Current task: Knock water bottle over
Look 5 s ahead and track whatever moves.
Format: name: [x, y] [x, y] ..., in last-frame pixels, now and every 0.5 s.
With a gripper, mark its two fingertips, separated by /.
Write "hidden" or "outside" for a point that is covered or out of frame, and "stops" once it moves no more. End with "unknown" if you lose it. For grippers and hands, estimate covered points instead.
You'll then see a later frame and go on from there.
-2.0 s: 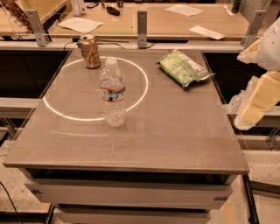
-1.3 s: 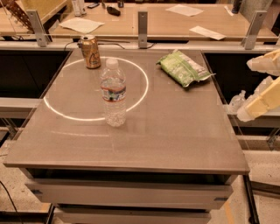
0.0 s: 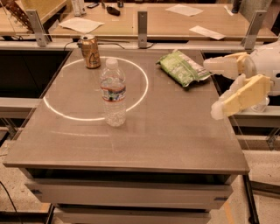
clear plastic water bottle: [114, 94] [114, 94] [114, 94] [114, 94] [114, 94] [114, 94] [114, 94] [114, 94] [112, 92] [111, 88] [120, 81]
robot gripper: [206, 65]/[215, 114] [196, 77]/[198, 124] [186, 89]/[182, 134] [175, 95]/[166, 139] [160, 89]/[151, 133] [147, 83]/[137, 128] [135, 80]/[126, 124] [123, 79]/[113, 118] [112, 81]/[103, 109] [108, 80]/[100, 100] [117, 72]/[110, 94]

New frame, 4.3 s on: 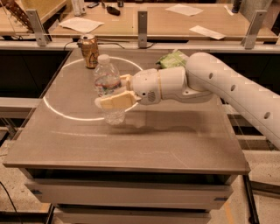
clear plastic water bottle: [110, 91] [117, 83] [122, 82] [124, 83] [122, 83] [125, 89] [131, 94] [129, 96] [129, 103] [130, 111] [132, 117]
robot gripper: [106, 83]/[98, 103] [113, 74]/[106, 95] [118, 73]/[113, 96] [119, 74]/[116, 99] [115, 74]/[115, 102] [113, 82]/[124, 106] [116, 88]/[134, 107] [115, 91]/[133, 109] [114, 100]/[135, 115] [115, 108]/[137, 120] [118, 115]/[140, 125]

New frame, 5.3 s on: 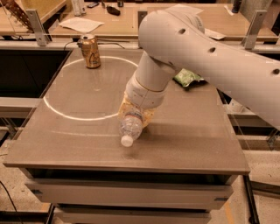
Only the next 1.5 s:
robot gripper: [120, 119]/[142, 127] [121, 120]/[143, 128] [117, 117]/[153, 128] [114, 115]/[162, 128]

